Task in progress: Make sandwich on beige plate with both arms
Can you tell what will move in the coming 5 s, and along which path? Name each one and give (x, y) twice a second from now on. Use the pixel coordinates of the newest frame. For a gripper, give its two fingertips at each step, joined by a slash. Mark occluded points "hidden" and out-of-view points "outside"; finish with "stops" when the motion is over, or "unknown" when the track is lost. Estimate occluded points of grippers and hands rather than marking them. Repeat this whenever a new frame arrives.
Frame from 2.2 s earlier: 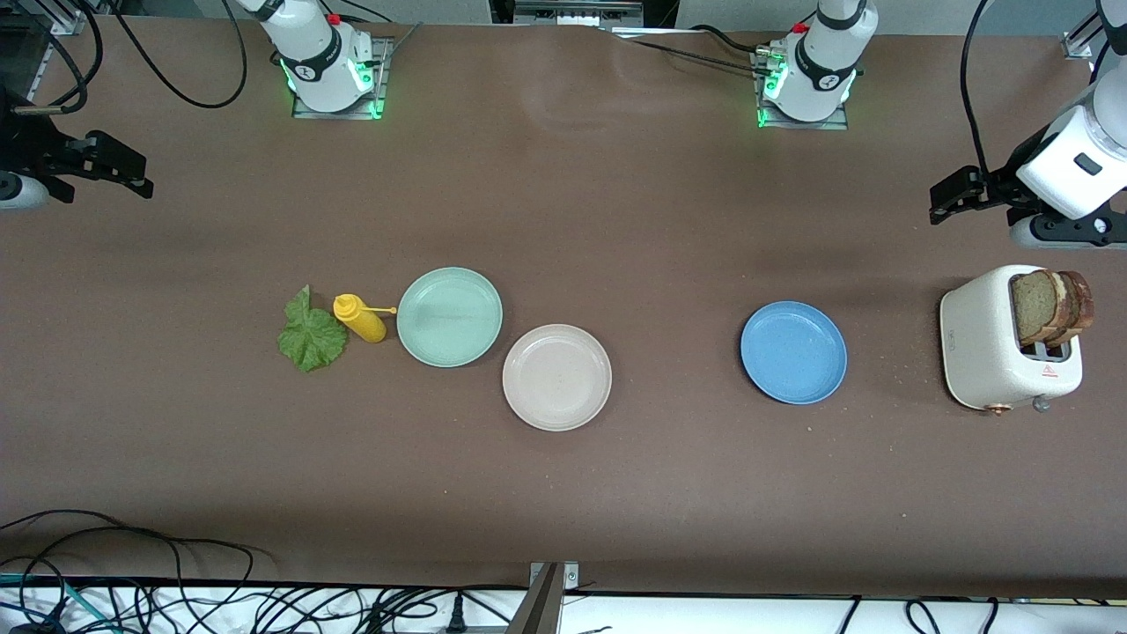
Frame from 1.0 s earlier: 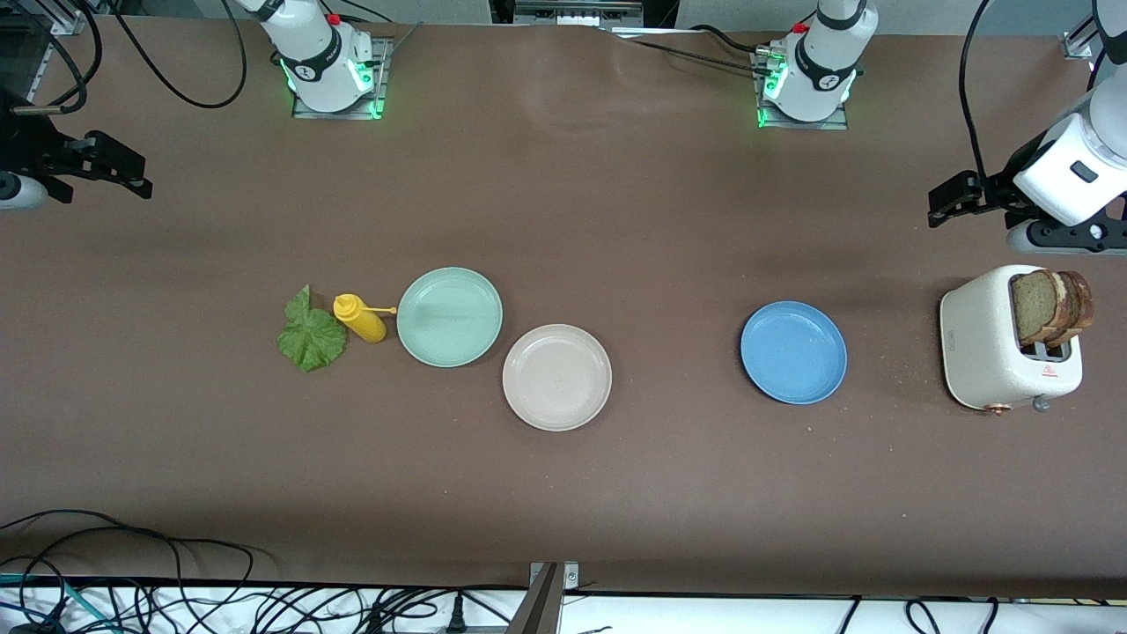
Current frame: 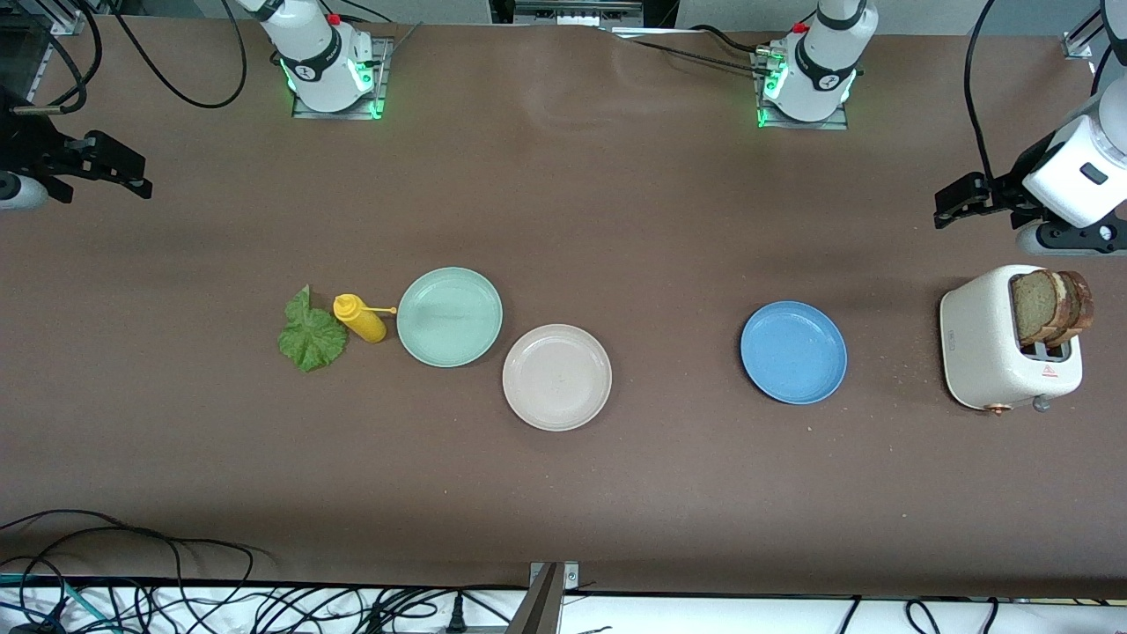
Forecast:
robot's left gripper: (939, 221)/(1010, 222) (941, 221)/(1012, 222) (941, 222)/(1011, 223) (940, 222)/(1011, 223) (940, 222)/(1011, 223) (940, 222)/(1010, 223) (940, 222)/(1010, 223) (939, 223)/(1009, 223) (938, 224)/(1008, 224) (942, 226)/(1012, 226) (964, 229)/(1034, 230)

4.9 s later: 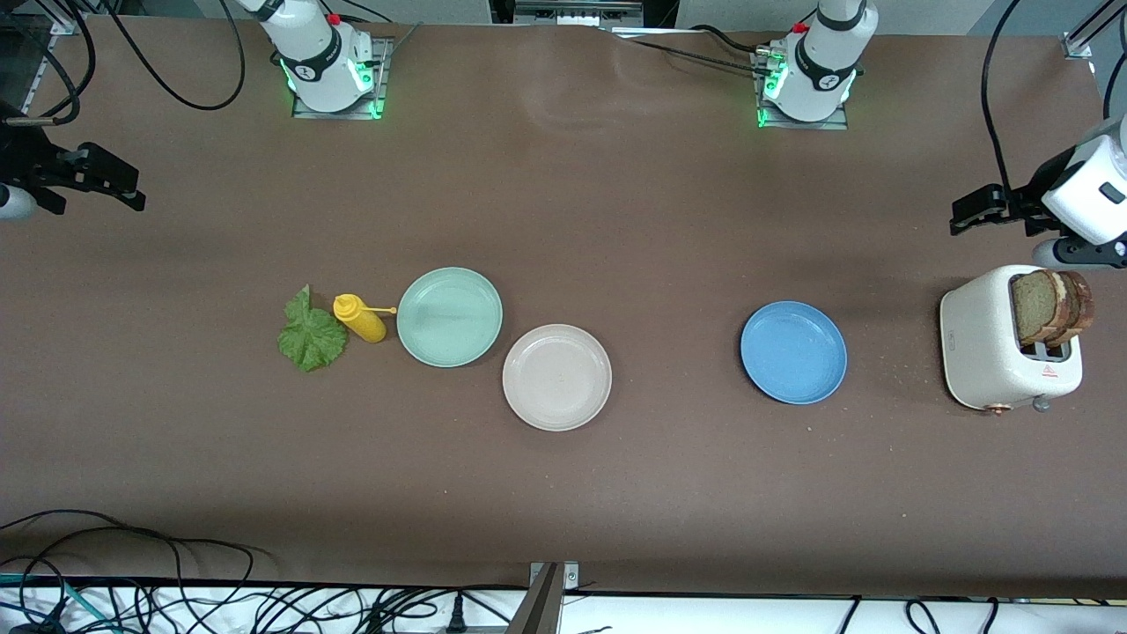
robot's left gripper: (954, 227)/(1023, 229) (992, 241)/(1061, 244) (1019, 280)/(1084, 289) (1022, 305)/(1086, 316) (1021, 314)/(1083, 325) (1016, 313)/(1077, 322) (1012, 306)/(1073, 315) (1007, 296)/(1058, 303) (1010, 290)/(1059, 296) (1031, 288)/(1047, 289) (1036, 294)/(1045, 295)

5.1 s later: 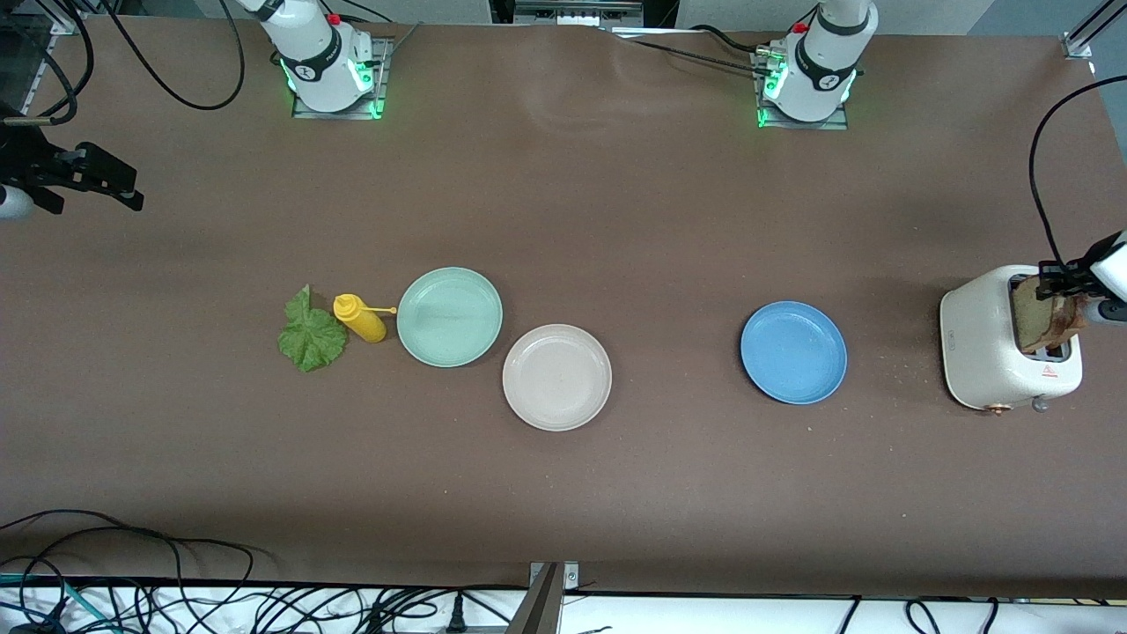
bread slice: (1032, 313) (999, 321) (885, 322) (751, 321) (637, 324) (580, 358) (560, 373) stops
robot's left gripper: (1039, 294)/(1048, 295) (1025, 294)/(1031, 295) (899, 309)/(903, 311) (775, 309)/(778, 311) (661, 307)/(663, 308) (589, 337)/(591, 338) (572, 353)/(575, 354) (569, 353)/(572, 354) (568, 354)/(583, 358) (580, 364)/(610, 372) (616, 374)/(656, 383)
robot's right gripper: (63, 206)/(136, 204) (62, 206)/(136, 204) (62, 206)/(136, 204) (61, 206)/(134, 204) (55, 205)/(128, 204) (52, 205)/(125, 204) (48, 205)/(121, 205) (48, 204)/(121, 203) (47, 202)/(120, 202) (47, 204)/(120, 204) (79, 248)/(145, 248)

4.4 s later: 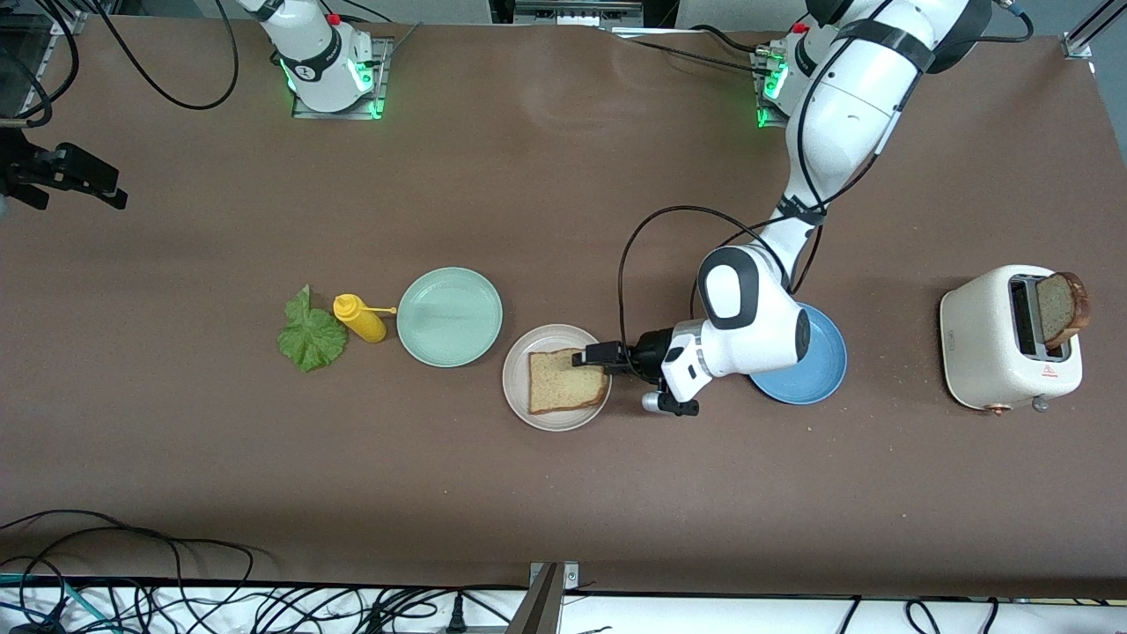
green lettuce leaf: (312, 335) (312, 335) (312, 335) (312, 335) (312, 335) (310, 345) (307, 358) (293, 369) (292, 366) (356, 374) (452, 389)
robot's left gripper: (574, 360)/(603, 367) (601, 369)/(637, 378) (673, 386)/(720, 394) (747, 387)/(798, 393) (808, 370)/(863, 373) (854, 344)/(912, 347) (888, 302)/(950, 302) (915, 251)/(981, 251) (924, 245)/(991, 244) (926, 229)/(993, 229) (925, 224)/(991, 224)
robot's right gripper: (47, 202)/(120, 202) (59, 232)/(129, 232) (152, 284)/(209, 283) (241, 330)/(291, 324) (280, 322)/(325, 315) (285, 326)/(315, 318) (290, 335)/(291, 335) (266, 340)/(268, 340) (241, 333)/(243, 332) (340, 322)/(341, 321) (457, 336)/(458, 336)

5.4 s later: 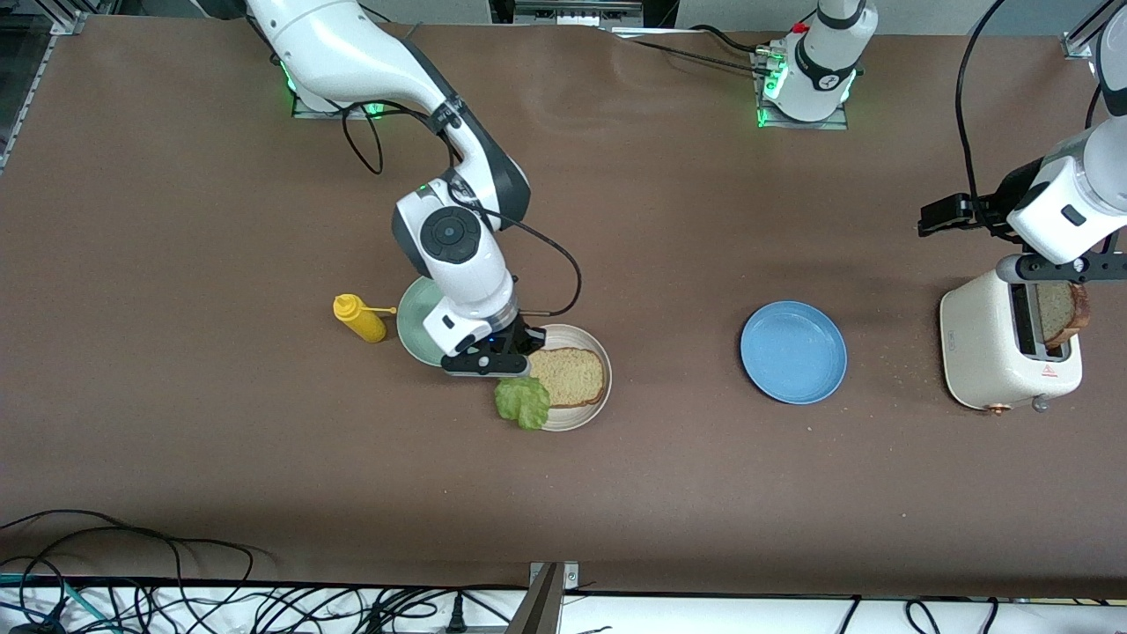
green lettuce leaf: (521, 400) (537, 393) (552, 387) stops
robot's right gripper: (513, 360)/(514, 360) (542, 357)/(546, 357) (514, 349)/(545, 351) (423, 317)/(478, 314) (282, 292)/(340, 274) (233, 300)/(282, 270) (227, 314)/(254, 273) (262, 335)/(271, 286) (301, 337)/(300, 288) (329, 342)/(325, 295) (353, 339)/(347, 292)

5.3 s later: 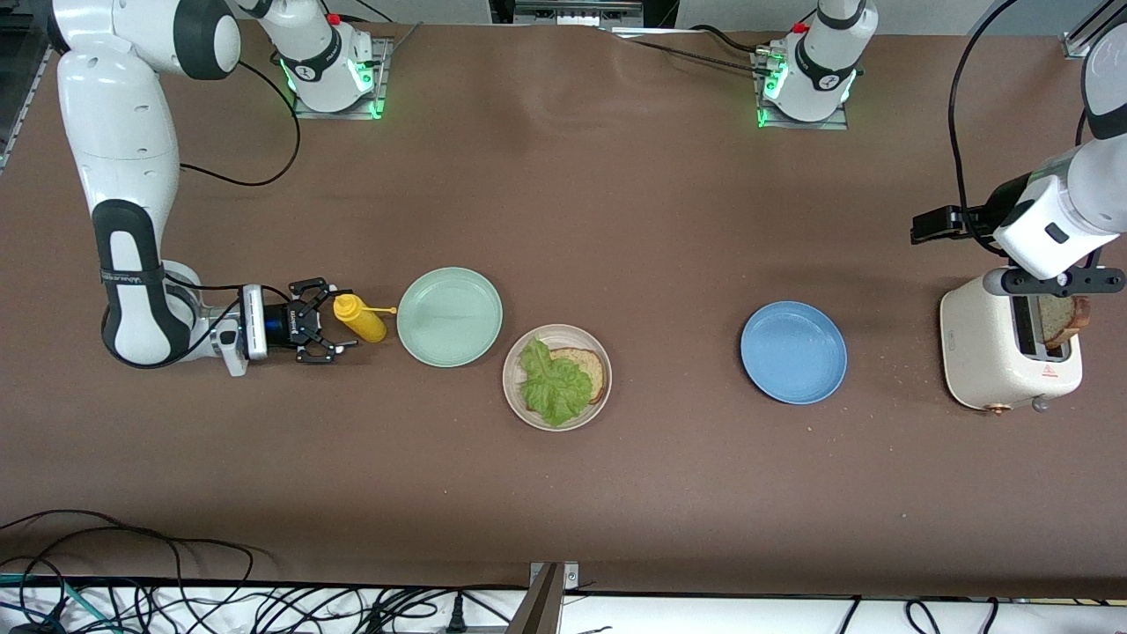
yellow mustard bottle: (359, 317) (359, 314) (364, 325) (369, 339) (374, 353) (388, 355) (404, 353) (420, 351) (432, 345) (443, 340) (449, 338)
robot's right gripper: (358, 340)/(353, 293) (366, 333)/(361, 291) (369, 322)/(367, 312) (374, 338)/(374, 334) (378, 355)/(378, 351) (403, 370)/(404, 367) (423, 362)/(425, 359) (423, 357)/(424, 354) (436, 352)/(437, 350) (452, 344)/(452, 342) (464, 341)/(465, 339)

